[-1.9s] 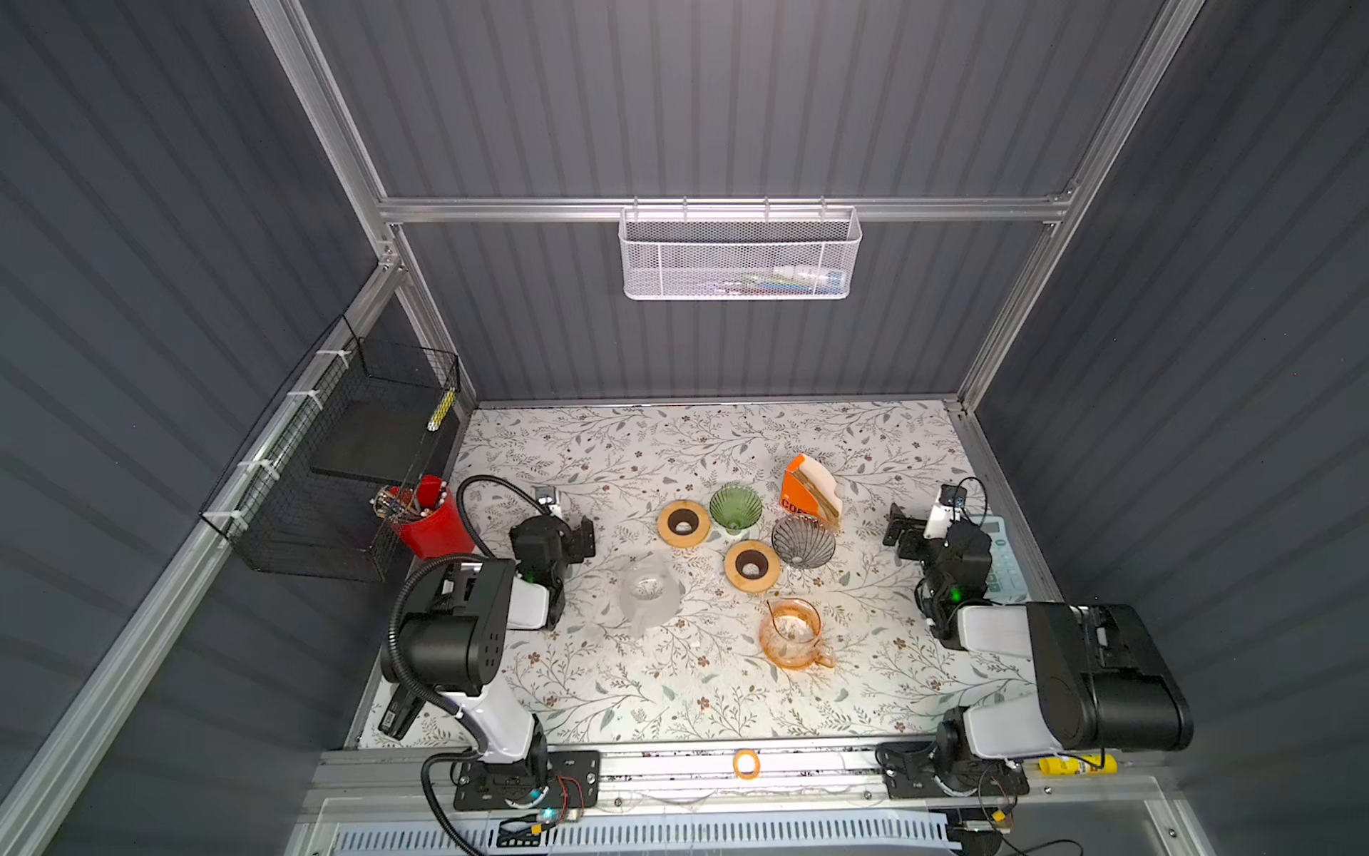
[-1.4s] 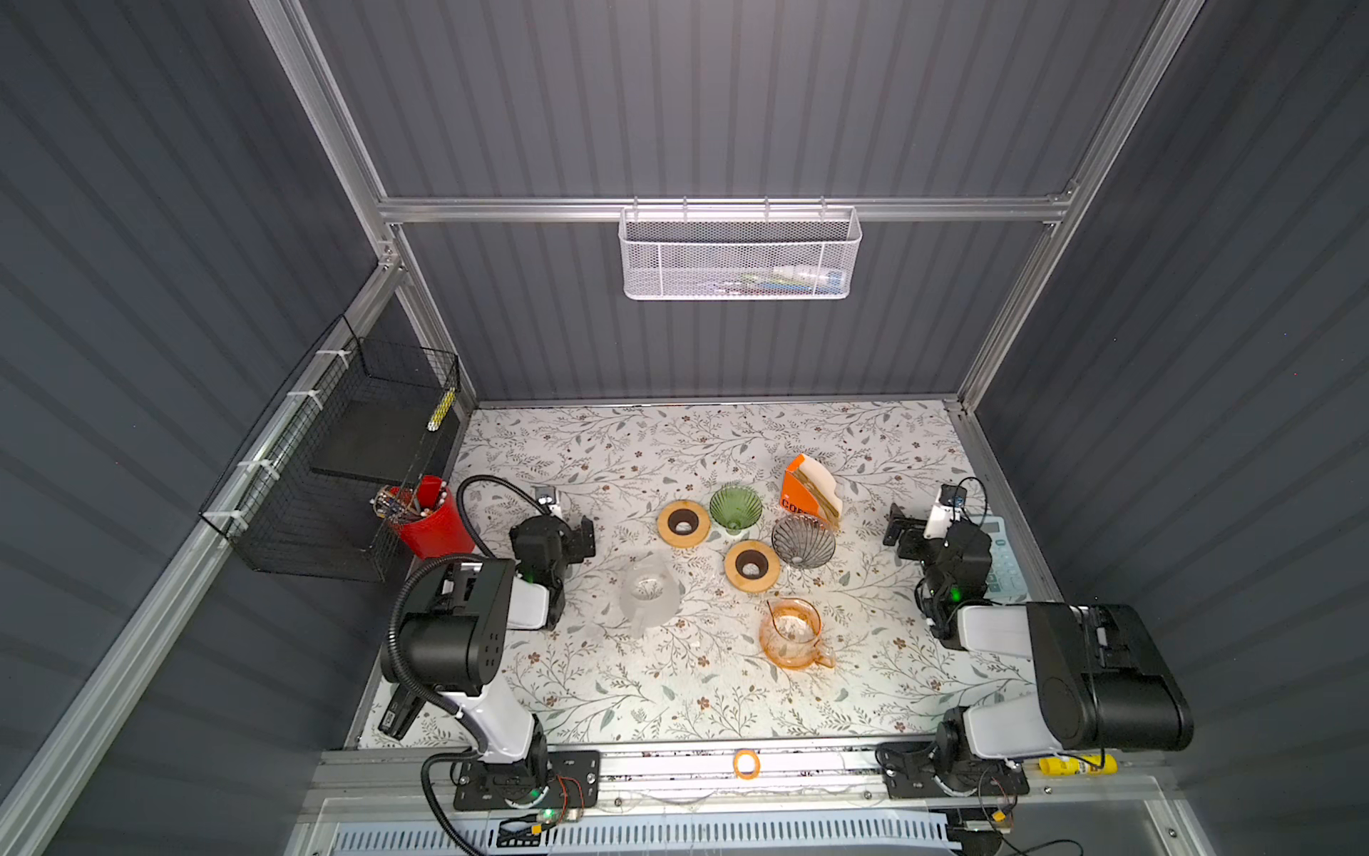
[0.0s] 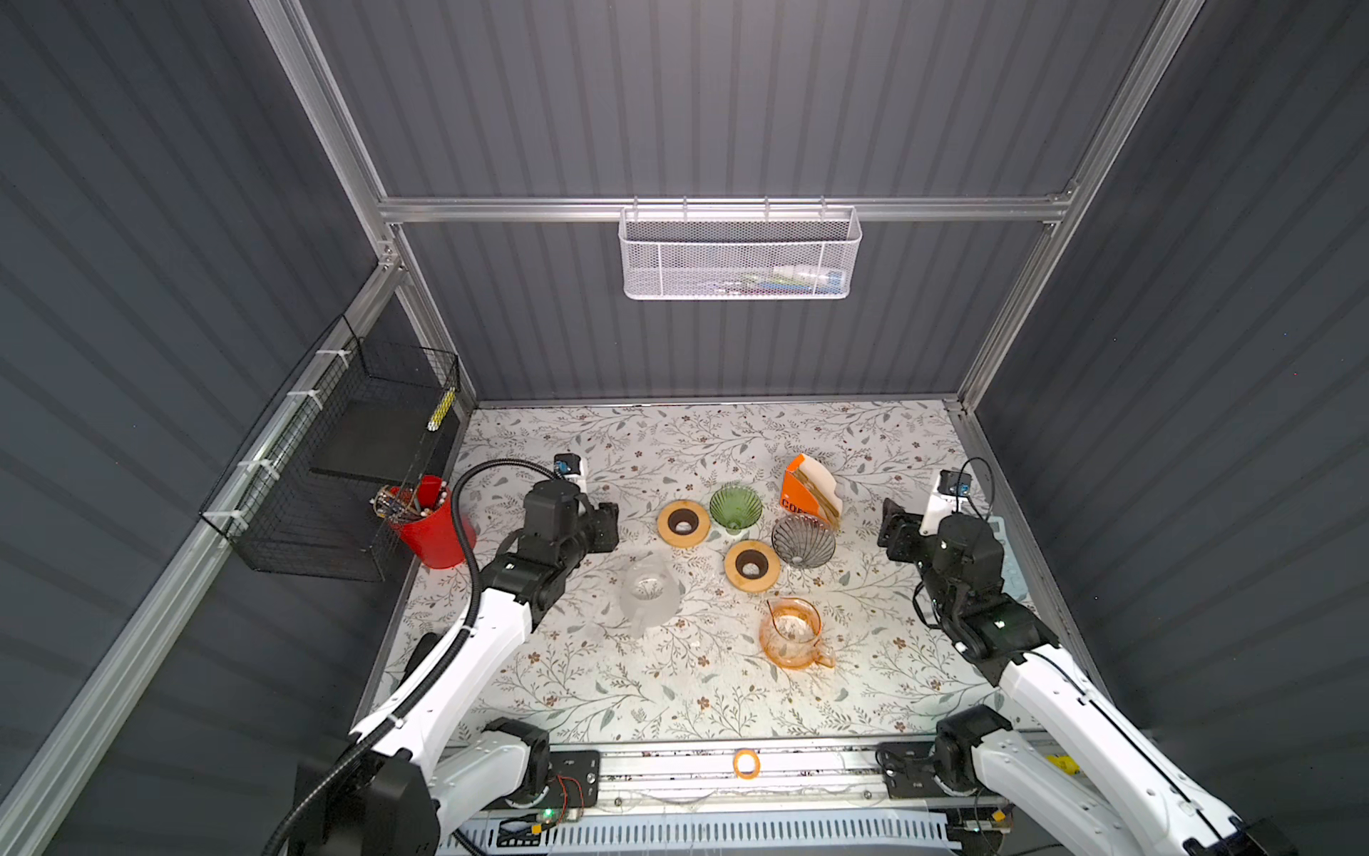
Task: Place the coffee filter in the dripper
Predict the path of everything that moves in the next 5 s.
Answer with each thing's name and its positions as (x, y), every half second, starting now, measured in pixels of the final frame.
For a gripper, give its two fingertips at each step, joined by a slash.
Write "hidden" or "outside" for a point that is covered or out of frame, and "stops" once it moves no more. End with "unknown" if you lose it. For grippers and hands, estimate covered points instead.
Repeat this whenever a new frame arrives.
frosted glass pitcher: (648, 591) (648, 591) (648, 591) (648, 591) (644, 595) (644, 595) (664, 623) (689, 644) (677, 644) hidden hidden
robot's left gripper: (587, 510)/(616, 508) (617, 597)/(637, 597) (628, 613)/(647, 614) (632, 617)/(647, 618) (635, 618)/(643, 619) (637, 621)/(645, 622) (656, 637)/(664, 640) (676, 659)/(683, 663) (671, 665)/(678, 668) (660, 661)/(679, 670) (629, 664)/(652, 673)
robot's right gripper: (887, 500)/(930, 506) (865, 526)/(901, 529) (855, 526)/(891, 529) (854, 522)/(889, 524) stops

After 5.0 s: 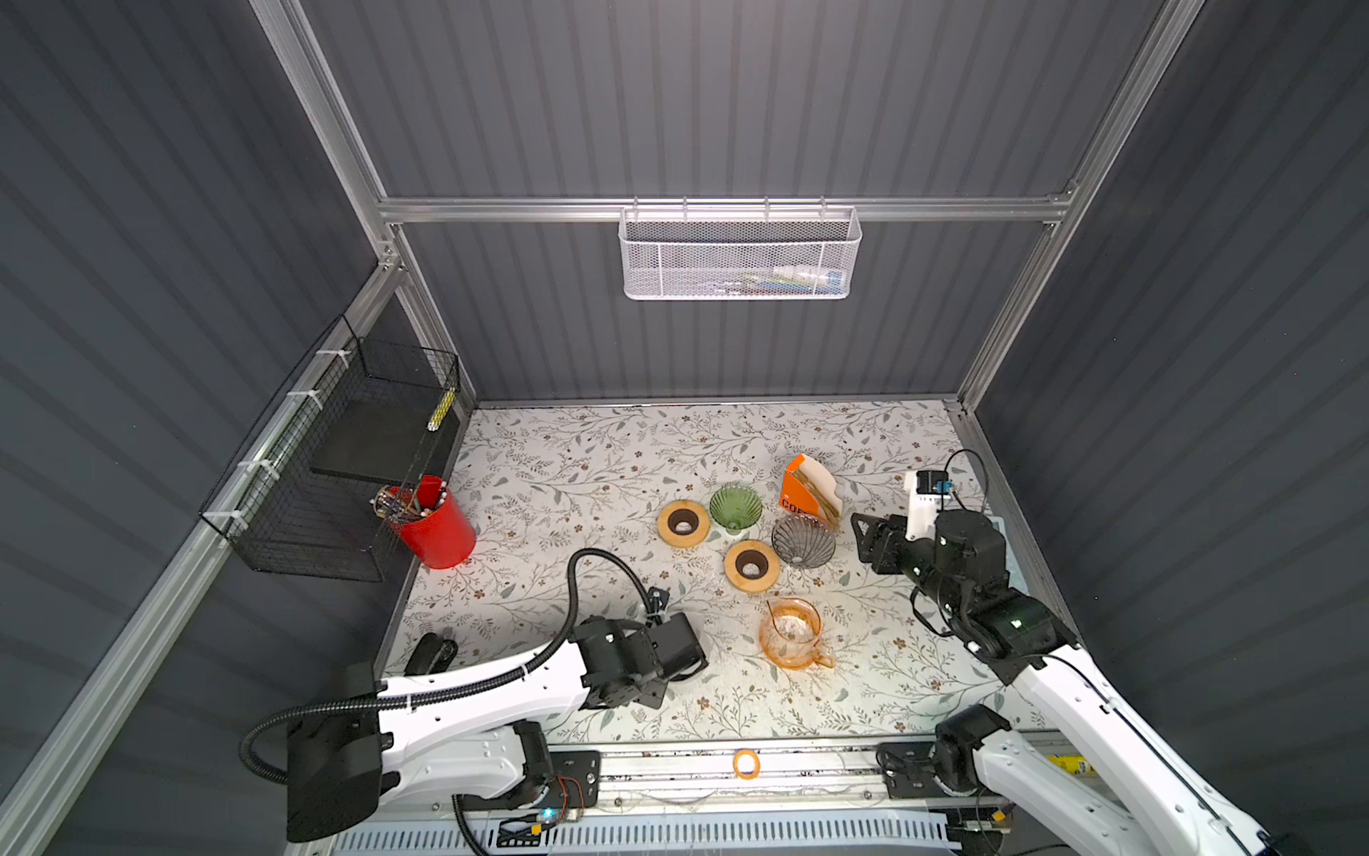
robot's left gripper: (629, 664)/(652, 672) (615, 658)/(640, 665) (606, 648)/(632, 655) (604, 642)/(630, 648) (649, 574)/(684, 581) (629, 512)/(655, 508) (653, 508)/(675, 505) (656, 512)/(677, 510) stops
robot's right gripper: (853, 516)/(888, 517) (849, 517)/(883, 518) (847, 518)/(879, 519) (845, 515)/(877, 515) (843, 494)/(876, 493) (827, 472)/(863, 470) (812, 456)/(849, 450) stops

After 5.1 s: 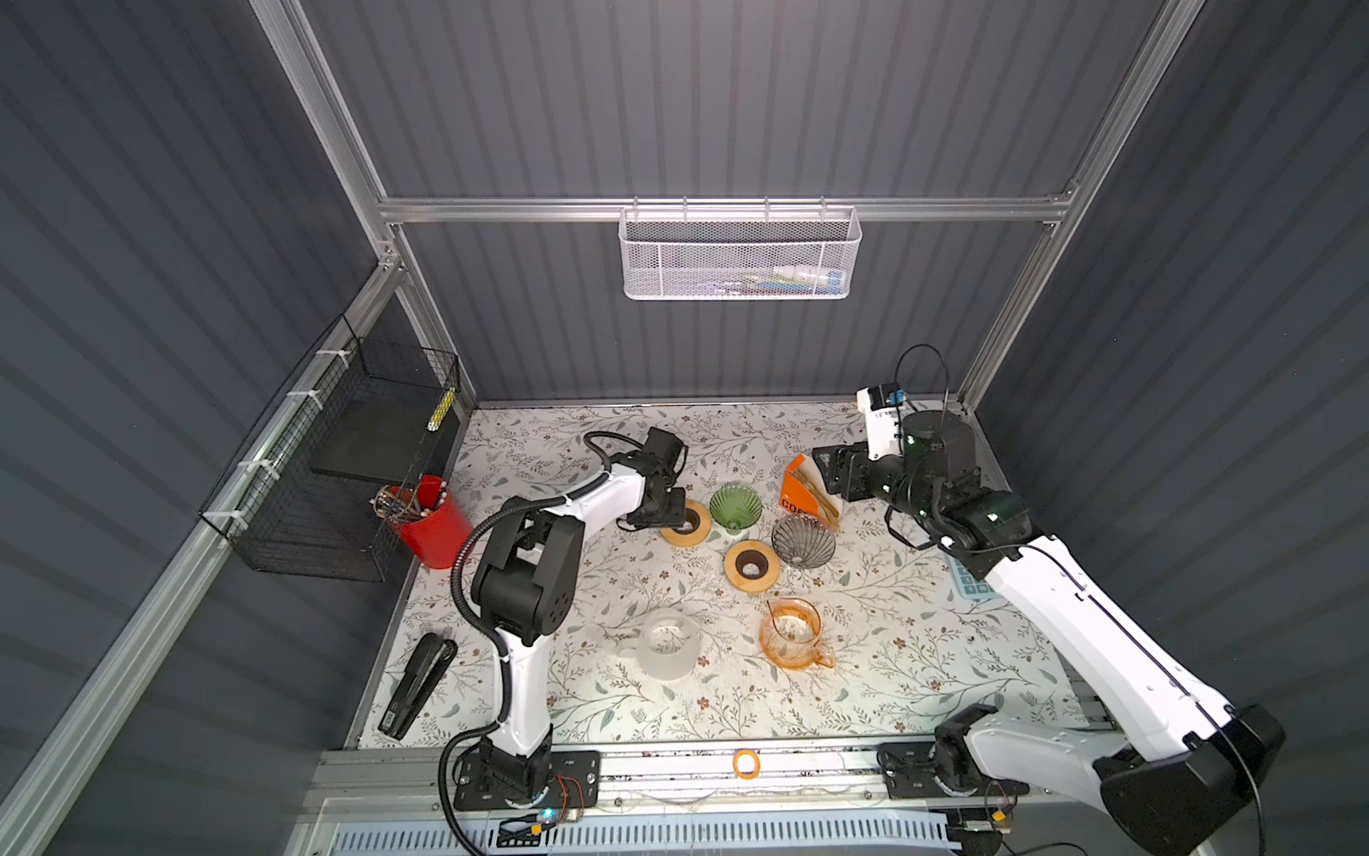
wooden ring holder: (684, 522) (684, 522) (684, 510) (670, 505) (653, 529) (666, 587) (671, 618) (670, 624) stops
robot's left gripper: (657, 519)/(679, 519) (662, 522)/(677, 522) (662, 519)/(676, 519) (645, 492)/(661, 492) (619, 524)/(637, 524) (630, 590)/(648, 590) (641, 615)/(659, 615) (643, 619)/(660, 619) stops
robot's right gripper: (814, 452)/(850, 446) (817, 453)/(854, 447) (822, 455)/(858, 450) (825, 458)/(861, 455) (828, 469)/(861, 465) (822, 478)/(853, 474) (817, 480)/(848, 477) stops

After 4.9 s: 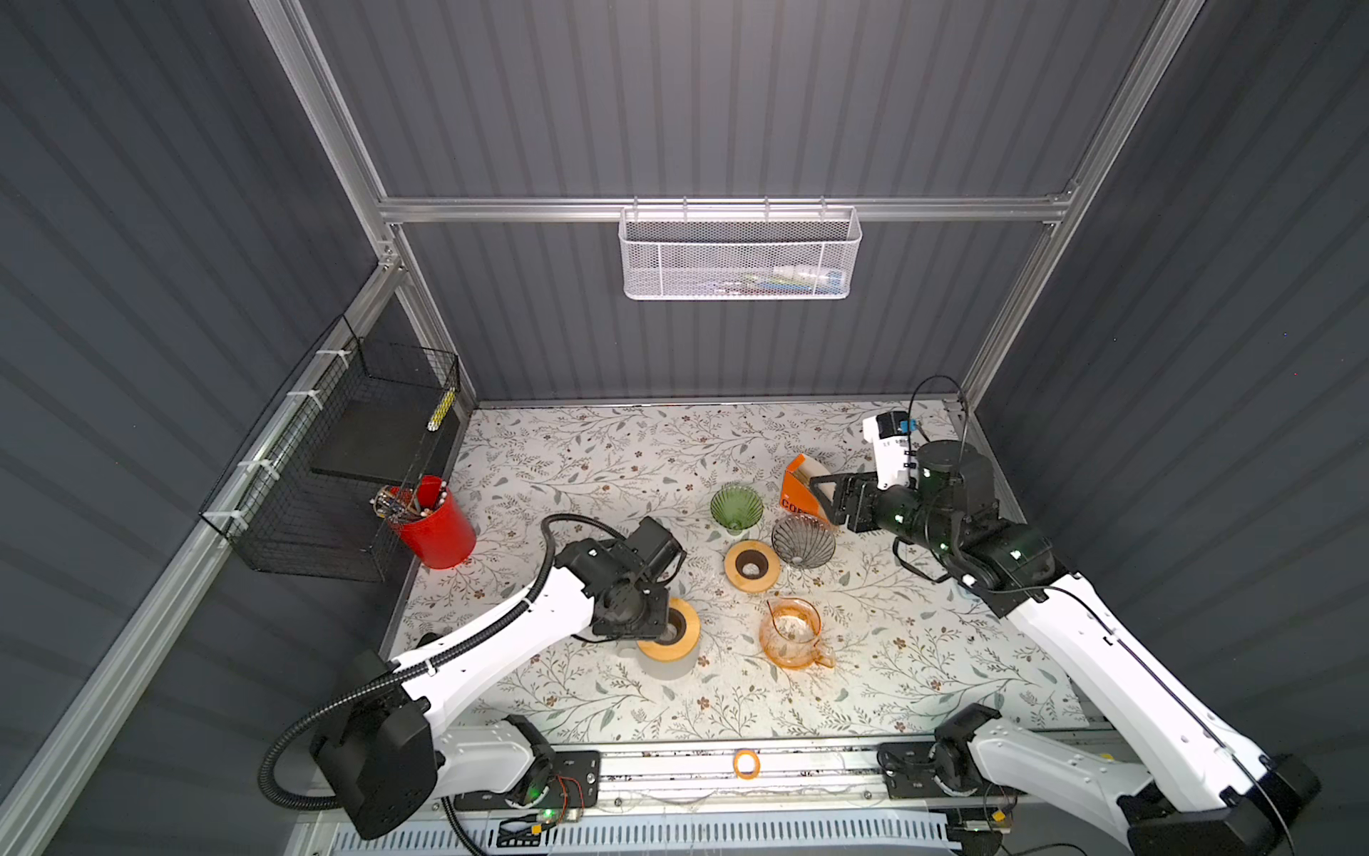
robot's left gripper: (637, 627)/(655, 627) (635, 627)/(655, 628) (634, 626)/(658, 627) (636, 625)/(663, 627) (625, 618)/(654, 619) (640, 565)/(670, 568) (663, 514)/(690, 511) (653, 506)/(679, 503) stops
robot's right gripper: (810, 482)/(841, 479) (810, 482)/(841, 479) (810, 482)/(841, 479) (810, 482)/(841, 479) (811, 480)/(842, 477) (831, 501)/(867, 500) (834, 542)/(871, 542) (829, 546)/(854, 547) (824, 540)/(842, 543) (820, 539)/(833, 541) (820, 539)/(829, 541)

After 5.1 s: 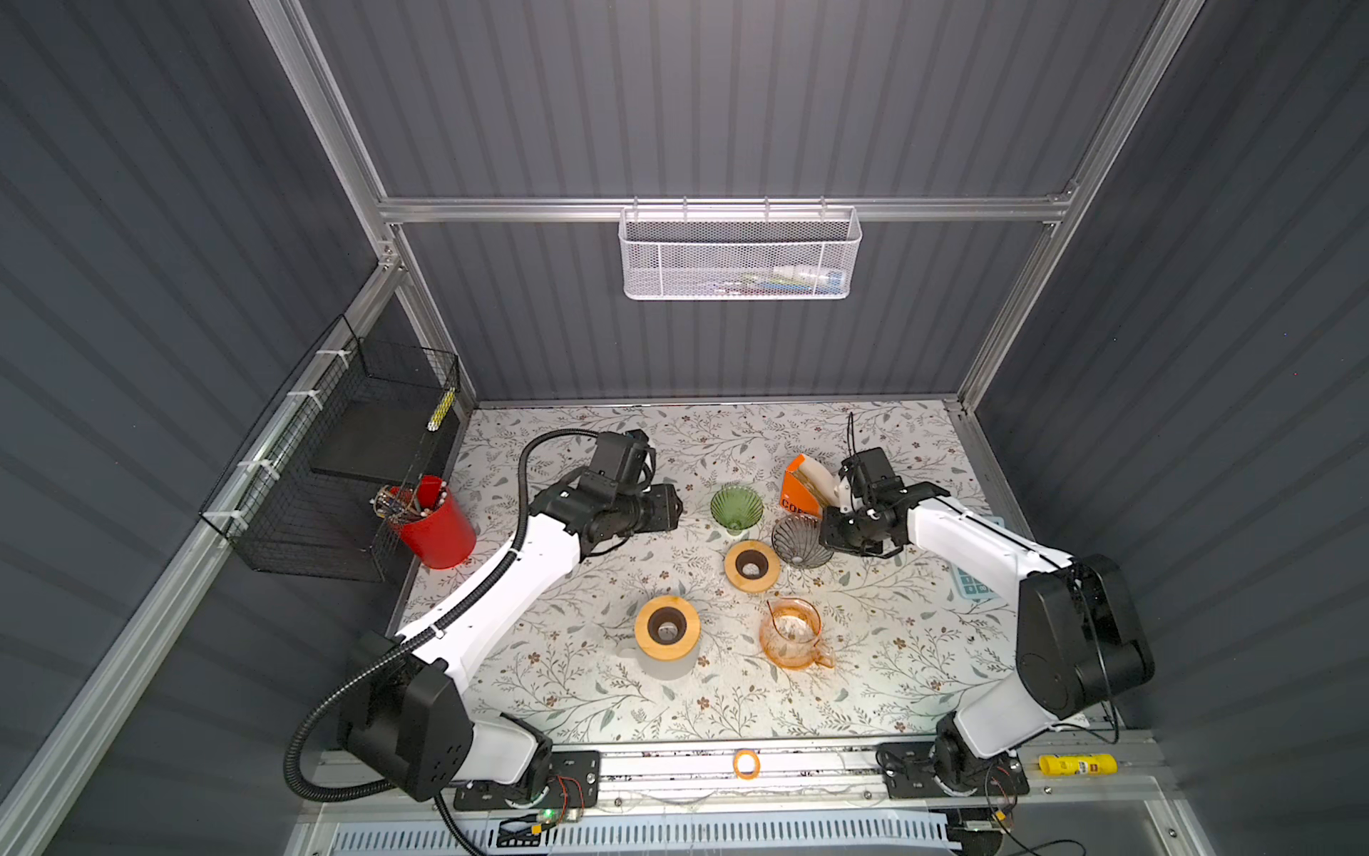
gray ribbed glass dripper: (804, 541) (799, 540) (783, 545) (758, 554) (734, 563) (680, 601) (663, 606) stops
robot's left gripper: (653, 508)/(680, 506) (652, 512)/(678, 510) (648, 509)/(674, 507) (629, 526)/(654, 523) (585, 586)/(609, 580) (569, 612)/(592, 607) (579, 612)/(601, 606) (580, 609)/(601, 603) (591, 607)/(611, 602) (607, 618)/(625, 615) (615, 622)/(626, 620)
robot's right gripper: (820, 540)/(829, 541) (820, 534)/(822, 534) (831, 530)/(832, 531) (827, 523)/(829, 523) (757, 549)/(758, 548) (704, 582)/(705, 582) (684, 586)/(686, 586) (683, 590)/(685, 589) stops

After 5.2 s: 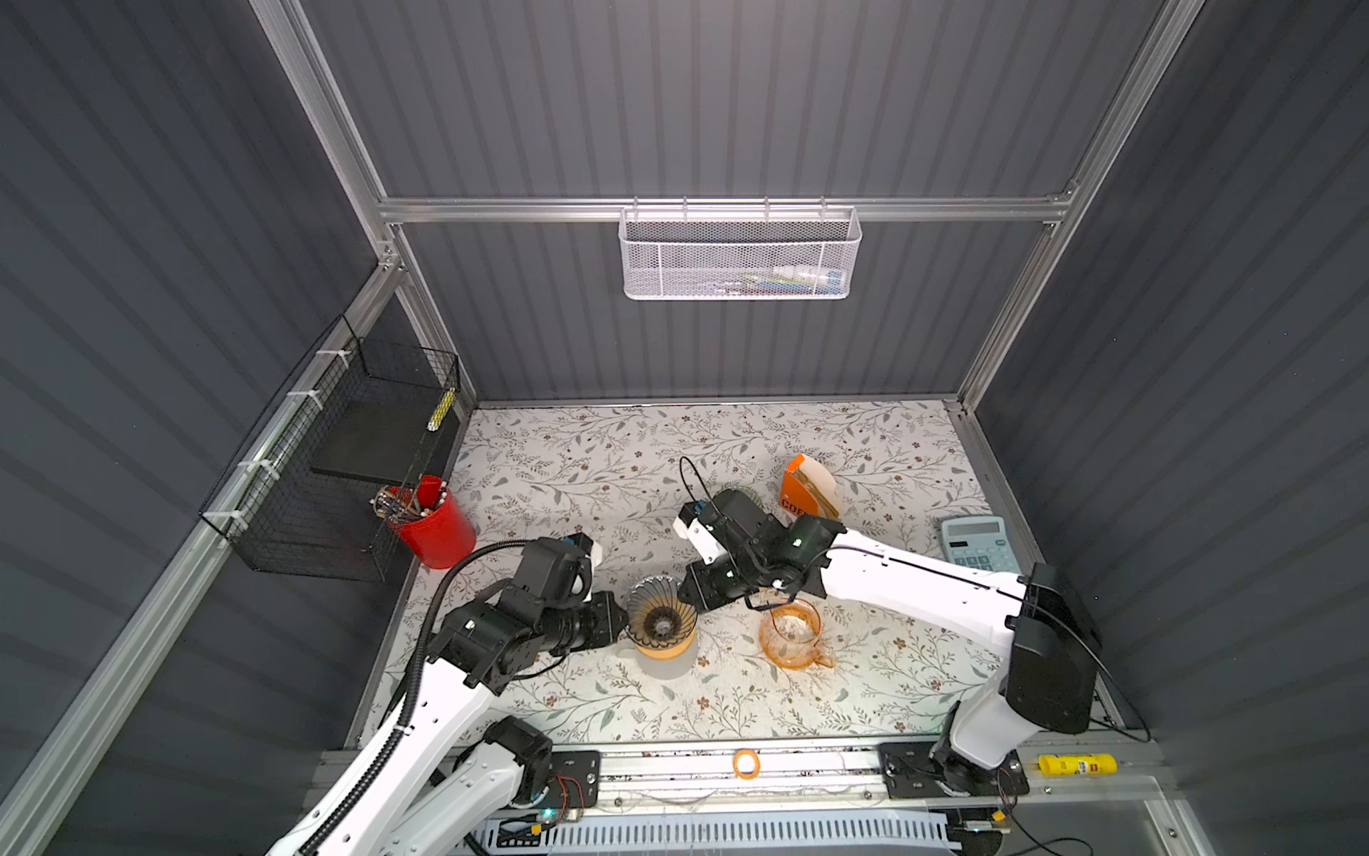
robot's left gripper: (619, 619)/(626, 618) (624, 617)/(626, 616) (625, 615)/(627, 615) (626, 615)/(628, 615) (628, 613)/(629, 612) (626, 613)/(628, 612) (621, 613)/(627, 612) (617, 604)/(627, 601) (613, 597)/(624, 594) (618, 569)/(630, 566) (650, 517)/(660, 516)
robot's right gripper: (680, 598)/(681, 597) (679, 598)/(680, 597) (679, 597)/(680, 597) (679, 597)/(680, 596) (680, 594)/(681, 594) (679, 594)/(680, 594) (675, 595)/(681, 593) (671, 591)/(687, 585) (677, 579)/(698, 571) (735, 536)/(754, 533) (834, 531)/(841, 532)

